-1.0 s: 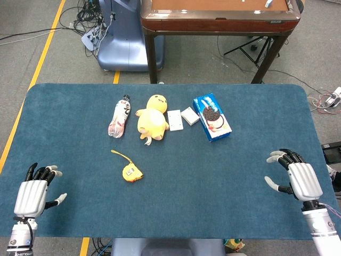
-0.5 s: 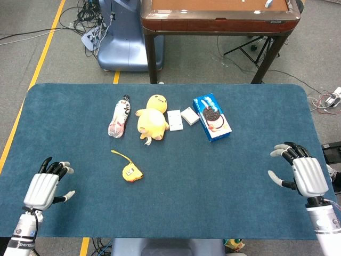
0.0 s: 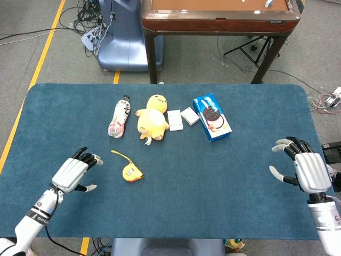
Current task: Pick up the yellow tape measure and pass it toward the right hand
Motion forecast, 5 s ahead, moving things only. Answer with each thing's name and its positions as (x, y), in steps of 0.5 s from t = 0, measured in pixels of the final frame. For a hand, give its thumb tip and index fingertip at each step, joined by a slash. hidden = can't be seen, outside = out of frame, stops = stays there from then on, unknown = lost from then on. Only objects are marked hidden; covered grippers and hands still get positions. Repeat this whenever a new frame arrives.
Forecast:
yellow tape measure: (132, 172) (132, 172) (132, 172) (129, 177) (129, 177) (129, 174) (130, 173) (131, 173) (129, 164) (136, 157) (144, 154)
left robot hand: (96, 186)/(102, 164) (117, 186)/(131, 161) (124, 186)/(141, 163) (116, 187)/(128, 167) (123, 189)/(135, 167) (123, 184)/(134, 163) (124, 182)/(133, 163) (127, 183)/(133, 165) (127, 174)/(131, 154) (134, 168)/(137, 146) (141, 167)/(144, 144)
right robot hand: (270, 166)/(272, 150) (271, 168)/(274, 152) (274, 168)/(277, 152) (272, 169)/(275, 153) (273, 170)/(276, 153) (274, 170)/(276, 154) (274, 170)/(277, 154) (273, 170)/(275, 154) (250, 165)/(251, 148) (209, 163)/(206, 142) (177, 166)/(173, 144)

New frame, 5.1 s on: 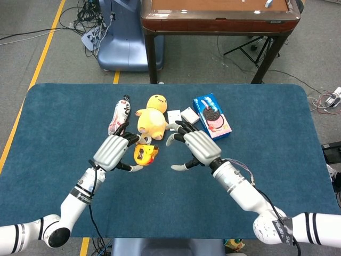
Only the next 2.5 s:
right robot hand: (172, 167)/(167, 145) (165, 164)/(162, 144) (161, 166)/(158, 146) (162, 166)/(159, 148) (163, 162)/(163, 152) (164, 156)/(165, 151)

